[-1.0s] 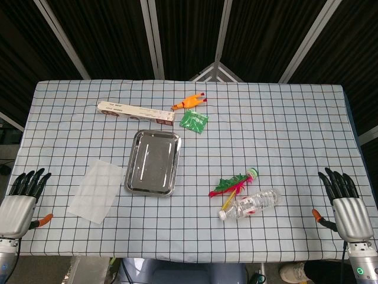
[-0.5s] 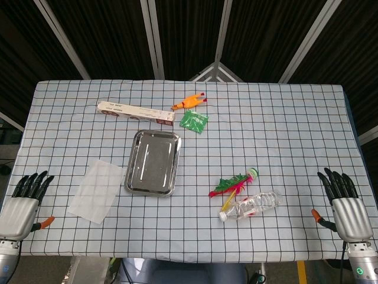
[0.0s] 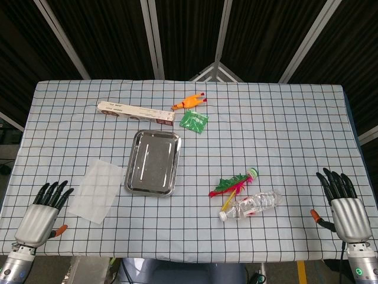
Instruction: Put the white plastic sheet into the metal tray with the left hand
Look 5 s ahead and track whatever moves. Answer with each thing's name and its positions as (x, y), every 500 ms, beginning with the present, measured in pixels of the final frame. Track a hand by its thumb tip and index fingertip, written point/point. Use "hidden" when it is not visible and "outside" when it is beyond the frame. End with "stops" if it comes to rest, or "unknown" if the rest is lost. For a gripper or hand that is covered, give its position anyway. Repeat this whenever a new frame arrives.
white plastic sheet: (97, 191) (97, 191) (97, 191) (97, 191) (99, 186) (101, 178) (109, 167) (129, 153) (146, 160) (151, 161) (153, 163)
left robot hand: (67, 226)/(73, 189) (76, 228)/(84, 198) (81, 221)/(88, 198) (86, 217)/(93, 195) (87, 212)/(92, 196) (88, 198)/(90, 193) (95, 175)/(97, 172) (119, 146)/(120, 142) (135, 159)/(136, 156) (136, 178)/(138, 170) (131, 188)/(139, 162)

